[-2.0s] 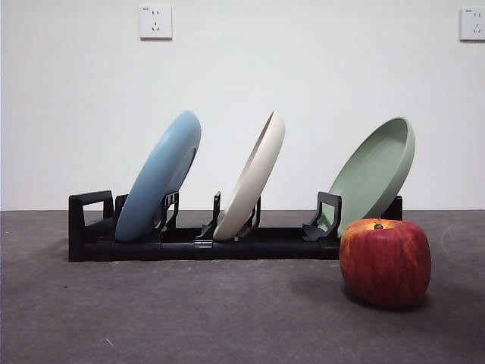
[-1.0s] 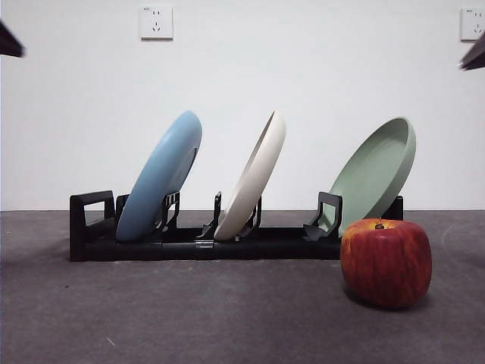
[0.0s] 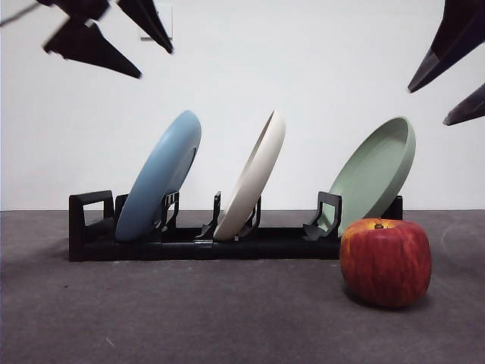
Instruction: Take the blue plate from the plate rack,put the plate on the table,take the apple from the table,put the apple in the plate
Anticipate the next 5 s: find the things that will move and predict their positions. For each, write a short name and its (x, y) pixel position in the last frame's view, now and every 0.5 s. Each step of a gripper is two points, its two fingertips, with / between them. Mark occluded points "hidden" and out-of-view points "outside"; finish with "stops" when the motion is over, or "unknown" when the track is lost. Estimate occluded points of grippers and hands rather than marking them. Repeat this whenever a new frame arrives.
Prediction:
blue plate: (158, 176) (160, 175) (164, 126) (152, 27) (127, 31) (158, 130) (182, 243) (195, 293) stops
red apple: (386, 263) (386, 263) (386, 263) (386, 263) (386, 263) (386, 263) (386, 263) (386, 263) (386, 263) (388, 259) (393, 245)
left gripper: (140, 77)/(172, 52) (176, 128)/(200, 116) (191, 127)/(199, 125) outside outside (220, 115)/(227, 113) (239, 262)/(245, 270) (242, 326)/(251, 337) outside outside outside
right gripper: (409, 91)/(445, 123) (409, 91)/(445, 123) (409, 90)/(444, 122) (408, 89)/(443, 120) (410, 92)/(446, 121) (415, 96)/(452, 124) (415, 96)/(452, 124) (400, 83)/(446, 117) (356, 87)/(425, 122) (338, 175)/(414, 176) (351, 228)/(428, 209)

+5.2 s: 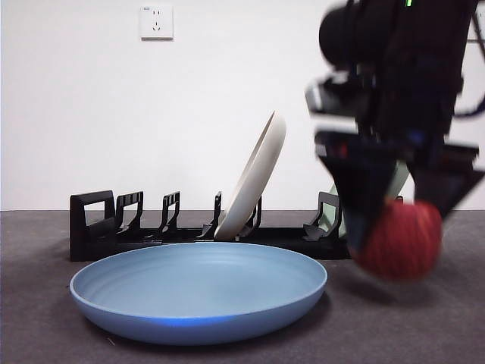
red apple: (396, 240) (270, 117) (190, 147) (190, 240) (185, 256) stops
left gripper: outside outside outside outside outside outside (121, 47)/(126, 41) (149, 42)/(153, 35) (129, 28)/(133, 21) outside outside
right gripper: (356, 252)/(435, 223) (225, 116)/(309, 128) (142, 147)/(230, 158) (147, 253)/(231, 235) (153, 180)/(234, 182) (266, 38)/(323, 59) (348, 11)/(363, 21) (389, 46)/(392, 53) (396, 61)/(399, 68) stops

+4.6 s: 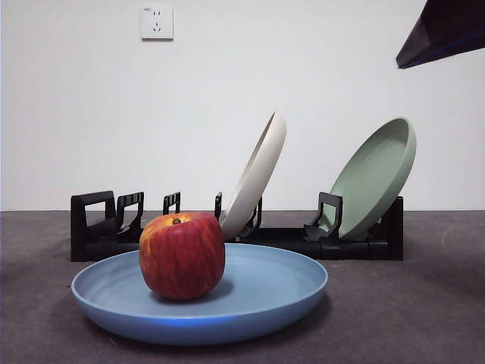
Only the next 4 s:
right gripper: (396, 61)/(399, 68) (396, 61)/(399, 68) (396, 61)/(399, 68) (420, 56)/(424, 63) outside outside outside outside outside

